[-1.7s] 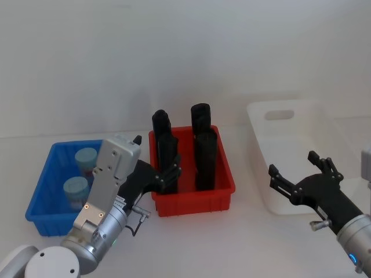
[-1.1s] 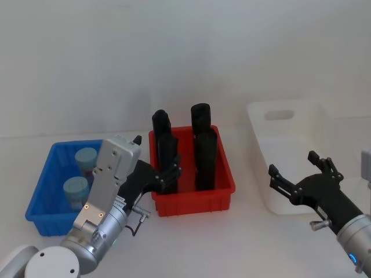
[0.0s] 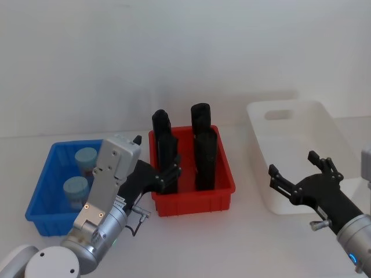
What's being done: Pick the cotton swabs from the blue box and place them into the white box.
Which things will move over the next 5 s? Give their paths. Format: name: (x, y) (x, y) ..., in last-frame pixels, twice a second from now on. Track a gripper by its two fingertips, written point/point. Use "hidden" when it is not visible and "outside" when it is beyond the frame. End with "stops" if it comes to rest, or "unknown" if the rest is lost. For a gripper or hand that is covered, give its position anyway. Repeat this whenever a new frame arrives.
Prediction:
cotton swab jar with light blue lid: (78, 194) (78, 194) (78, 194) hidden hidden (78, 194) (78, 194) (77, 194) (75, 194) (75, 185) (82, 165)
robot's left gripper: (139, 141)/(176, 158) (138, 140)/(176, 158) (129, 140)/(166, 155) (106, 147)/(141, 157) (80, 157)/(115, 164) (67, 167)/(101, 174) (58, 174)/(92, 181) (56, 177)/(89, 182) (63, 181)/(85, 183) (63, 170)/(86, 172) (71, 140)/(94, 146)

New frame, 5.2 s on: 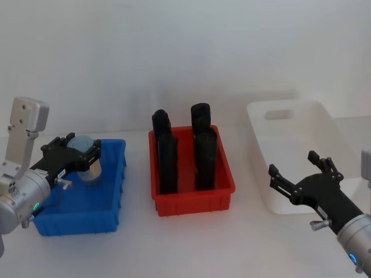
cotton swab jar with light blue lid: (85, 159) (90, 160) (110, 158) (136, 159) (156, 163) (169, 166) (182, 169) (188, 171) stops
robot's left gripper: (73, 139)/(96, 145) (79, 140)/(102, 146) (98, 137)/(120, 145) (128, 137)/(147, 147) (164, 142)/(181, 156) (180, 146)/(195, 161) (184, 147)/(199, 163) stops
robot's right gripper: (271, 168)/(309, 154) (271, 168)/(309, 154) (271, 168)/(309, 154) (271, 168)/(309, 154) (271, 168)/(309, 154) (271, 168)/(309, 154) (262, 172)/(299, 157) (233, 188)/(265, 166) (200, 206)/(227, 177) (189, 205)/(215, 175) (183, 195)/(210, 167)

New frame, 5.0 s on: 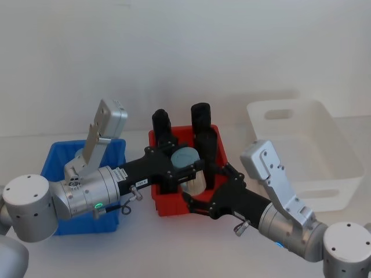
cotton swab jar with light blue lid: (188, 171) (188, 171) (187, 171) (201, 165) (217, 157) (248, 161) (281, 169) (303, 179) (317, 192) stops
robot's left gripper: (186, 147)/(201, 163) (186, 147)/(201, 163) (185, 146)/(202, 164) (182, 144)/(204, 168) (182, 144)/(204, 168) (182, 144)/(204, 168) (182, 144)/(204, 168) (182, 144)/(204, 168) (182, 144)/(204, 168) (180, 144)/(203, 168) (173, 144)/(199, 167)
robot's right gripper: (183, 195)/(210, 167) (176, 189)/(201, 162) (176, 182)/(192, 164) (178, 180)/(195, 162) (203, 167)/(222, 152) (246, 149)/(267, 137) (280, 140)/(302, 131) (284, 142)/(318, 130) (287, 138)/(322, 126) (287, 140)/(321, 129) (281, 151)/(317, 139)

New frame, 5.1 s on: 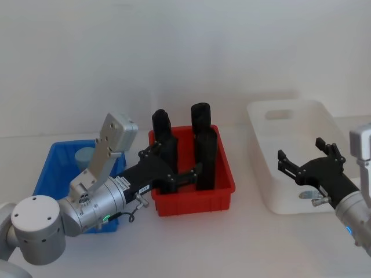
robot's left gripper: (171, 144)/(199, 167) (162, 144)/(193, 165) (151, 142)/(185, 162) (140, 141)/(177, 159) stops
robot's right gripper: (280, 153)/(316, 141) (273, 165)/(311, 152) (271, 168)/(309, 154) (271, 168)/(309, 154) (270, 167)/(307, 153) (258, 164)/(292, 148) (237, 157)/(267, 139) (218, 152)/(244, 133) (200, 152)/(223, 132) (195, 151)/(213, 135) (197, 145)/(207, 136)

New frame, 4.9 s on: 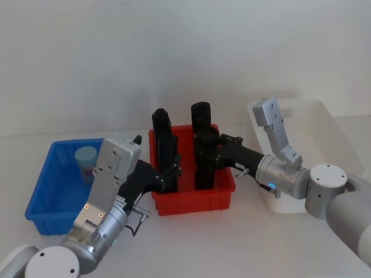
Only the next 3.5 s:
black bag roll: (206, 159) (210, 141) (213, 123) (230, 103) (259, 98) (296, 115) (301, 151) (302, 155)
robot's right gripper: (196, 146)/(207, 137) (199, 134)/(210, 125) (208, 105)/(220, 97) (224, 87)/(238, 80) (253, 82)/(268, 76) (288, 98)/(305, 93) (297, 114)/(324, 107) (297, 117)/(332, 109)

